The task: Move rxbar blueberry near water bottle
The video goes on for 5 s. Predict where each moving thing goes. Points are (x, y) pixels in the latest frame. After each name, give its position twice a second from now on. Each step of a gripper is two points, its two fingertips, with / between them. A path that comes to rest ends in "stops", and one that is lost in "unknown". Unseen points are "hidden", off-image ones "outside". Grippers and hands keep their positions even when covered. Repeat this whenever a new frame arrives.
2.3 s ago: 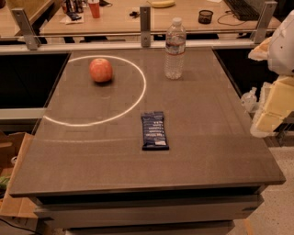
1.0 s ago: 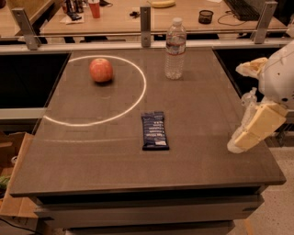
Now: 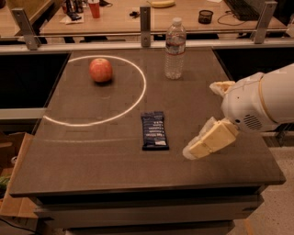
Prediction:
robot gripper: (187, 154)/(211, 86) (168, 156)/(198, 93) (162, 157)/(194, 95) (151, 162)/(187, 102) (141, 167)/(180, 109) (132, 171)/(175, 115) (129, 169)/(173, 117) (128, 164)/(171, 113) (127, 162)/(170, 112) (127, 162)/(168, 112) (126, 160)/(164, 114)

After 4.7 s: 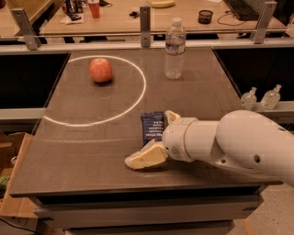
dark blue rxbar snack bar: (154, 131) (154, 132) (151, 134) (149, 137) (147, 141) (150, 138) (163, 123) (168, 115) (190, 85) (211, 60) (224, 65)
robot gripper: (127, 162)/(167, 112) (127, 158)/(162, 115) (129, 151)/(155, 119) (130, 148)/(151, 122) (131, 145)/(147, 125) (136, 138)/(148, 123) (149, 123)/(162, 108) (154, 115)/(168, 100) (174, 85)/(192, 69) (194, 59)/(215, 43) (207, 63)/(228, 48)

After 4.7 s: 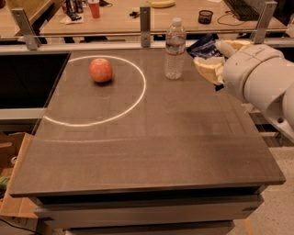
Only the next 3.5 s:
dark blue rxbar snack bar: (212, 61) (231, 67) (232, 63) (225, 58) (220, 59) (215, 62) (210, 68) (206, 75)
robot gripper: (195, 60)/(216, 44) (213, 64)/(234, 50) (217, 59)/(237, 48) (212, 53)/(231, 45) (207, 54)/(225, 48) (203, 57)/(220, 51) (199, 64)/(214, 58) (195, 71)/(210, 64)

